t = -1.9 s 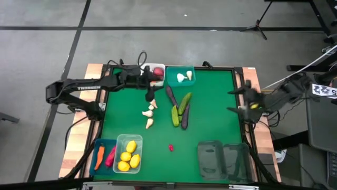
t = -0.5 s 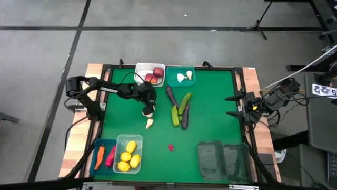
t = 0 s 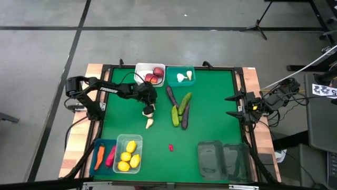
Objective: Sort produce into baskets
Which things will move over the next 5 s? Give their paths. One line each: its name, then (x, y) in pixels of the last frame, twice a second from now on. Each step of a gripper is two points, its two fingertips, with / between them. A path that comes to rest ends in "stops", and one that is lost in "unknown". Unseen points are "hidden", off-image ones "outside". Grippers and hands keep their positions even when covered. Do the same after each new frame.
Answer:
robot's left gripper: (156, 103)/(156, 103) (159, 101)/(159, 101) (156, 97)/(157, 98) (155, 100)/(153, 108) (158, 103)/(156, 111) (156, 105)/(154, 112) (155, 106)/(153, 111) (154, 107)/(154, 108) (167, 96)/(167, 96) (180, 69)/(180, 69) (181, 65)/(183, 67)

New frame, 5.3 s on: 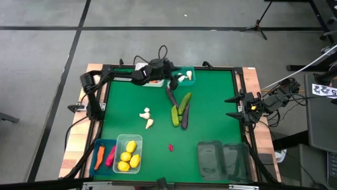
pinkish garlic bulb: (170, 84) (180, 93) stops
robot's left gripper: (182, 69)/(185, 74) (170, 92)/(171, 99) (182, 85)/(183, 91) (183, 90)/(184, 95) (182, 93)/(183, 98) (182, 94)/(182, 95) (182, 95)/(182, 95) (182, 87)/(182, 87) (180, 89)/(179, 95) (182, 88)/(180, 95) (182, 92)/(180, 97)

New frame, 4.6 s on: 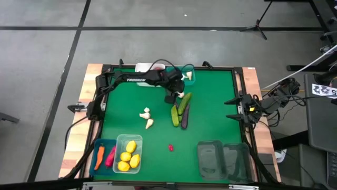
robot's left gripper: (181, 89)/(180, 95) (182, 91)/(181, 97) (186, 93)/(185, 97) (184, 96)/(185, 100) (179, 87)/(180, 92) (172, 87)/(173, 91) (170, 92)/(170, 96) (172, 92)/(173, 96) (173, 95)/(174, 100) (163, 91)/(167, 100) (165, 93)/(167, 101)

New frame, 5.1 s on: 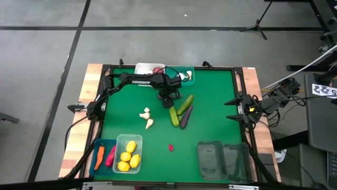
purple eggplant: (169, 96) (173, 98) (195, 110) (216, 132) (212, 151) (212, 153) (208, 156) (204, 159) stops
robot's left gripper: (165, 94)/(167, 101) (166, 96)/(167, 100) (191, 108)/(191, 114) (216, 126)/(216, 133) (213, 147)/(210, 153) (211, 151)/(207, 157) (212, 148)/(208, 156) (209, 125)/(208, 135) (180, 89)/(186, 95) (172, 87)/(178, 91) (168, 87)/(175, 90)

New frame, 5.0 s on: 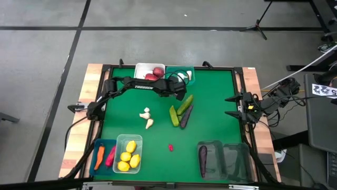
robot's left gripper: (168, 87)/(175, 90) (167, 88)/(174, 91) (170, 90)/(174, 92) (169, 89)/(172, 92) (167, 85)/(167, 85) (170, 85)/(170, 85) (176, 102)/(176, 103) (171, 86)/(171, 86) (172, 88)/(175, 91) (168, 89)/(176, 95) (166, 91)/(174, 96)

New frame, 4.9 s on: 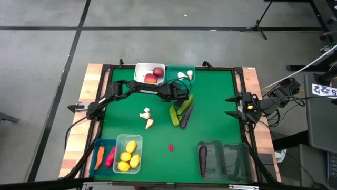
robot's left gripper: (166, 91)/(174, 96) (167, 91)/(173, 95) (169, 93)/(172, 95) (172, 96)/(173, 97) (177, 89)/(178, 90) (175, 90)/(180, 95) (175, 91)/(183, 96) (174, 92)/(182, 98) (176, 91)/(183, 97) (176, 89)/(184, 94) (177, 90)/(183, 94)

